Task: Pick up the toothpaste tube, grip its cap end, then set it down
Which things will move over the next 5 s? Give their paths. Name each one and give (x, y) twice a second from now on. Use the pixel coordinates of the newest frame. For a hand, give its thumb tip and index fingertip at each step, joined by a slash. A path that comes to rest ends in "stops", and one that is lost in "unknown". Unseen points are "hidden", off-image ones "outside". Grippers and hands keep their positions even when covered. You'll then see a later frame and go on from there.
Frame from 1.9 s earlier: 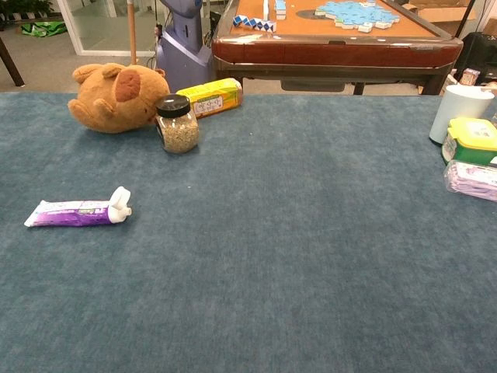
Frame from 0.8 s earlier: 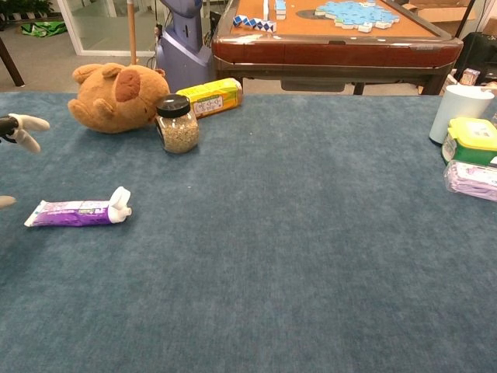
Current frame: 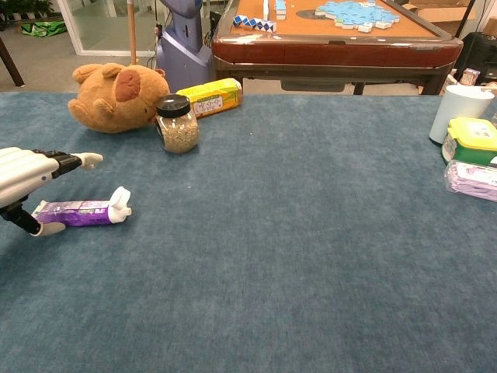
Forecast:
purple toothpaste tube with white cap: (80, 212) (82, 205) (81, 205) (81, 206) (79, 201) (93, 178) (136, 159) (191, 152) (208, 154) (201, 150) (195, 146)
left robot hand: (64, 226)/(102, 159) (66, 214)/(101, 151) (70, 218)/(96, 185) (72, 220)/(89, 194) (73, 211)/(78, 192) (89, 191)/(90, 168) (130, 176)/(133, 146) (183, 168)/(186, 138) (200, 170)/(202, 141) (191, 166)/(193, 138) (184, 161)/(186, 133)
right robot hand: outside outside outside outside outside outside (454, 134)/(391, 47) (322, 150)/(261, 75) (298, 176)/(241, 112) (309, 183)/(257, 125) (310, 184)/(262, 125)

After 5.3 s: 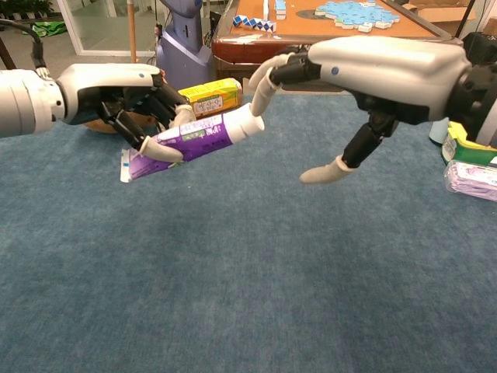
purple toothpaste tube with white cap: (192, 142) (193, 119) (204, 112) (210, 105) (207, 104) (204, 103) (201, 98) (196, 91) (180, 108) (162, 162) (162, 200)
left robot hand: (182, 158)/(185, 128) (185, 140)/(178, 110) (196, 134)/(187, 103) (203, 126)/(193, 96) (203, 124)/(193, 93) (203, 123)/(193, 90) (200, 116)/(190, 85) (194, 107)/(184, 76) (178, 123)/(169, 95) (155, 171)/(159, 147) (134, 192)/(163, 161)
right robot hand: (301, 179)/(256, 114) (285, 123)/(239, 6) (216, 38)/(194, 0) (176, 25)/(172, 0) (157, 17)/(160, 0) (152, 2)/(155, 0) (157, 0)/(155, 0) (174, 0)/(170, 0) (210, 0)/(202, 0) outside (385, 19)/(383, 0)

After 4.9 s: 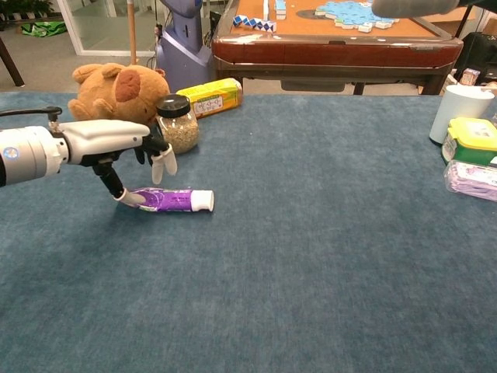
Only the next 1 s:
left robot hand: (144, 201)/(172, 173) (92, 155)/(123, 110) outside
right robot hand: (373, 8)/(373, 0) (432, 62)/(423, 0) outside

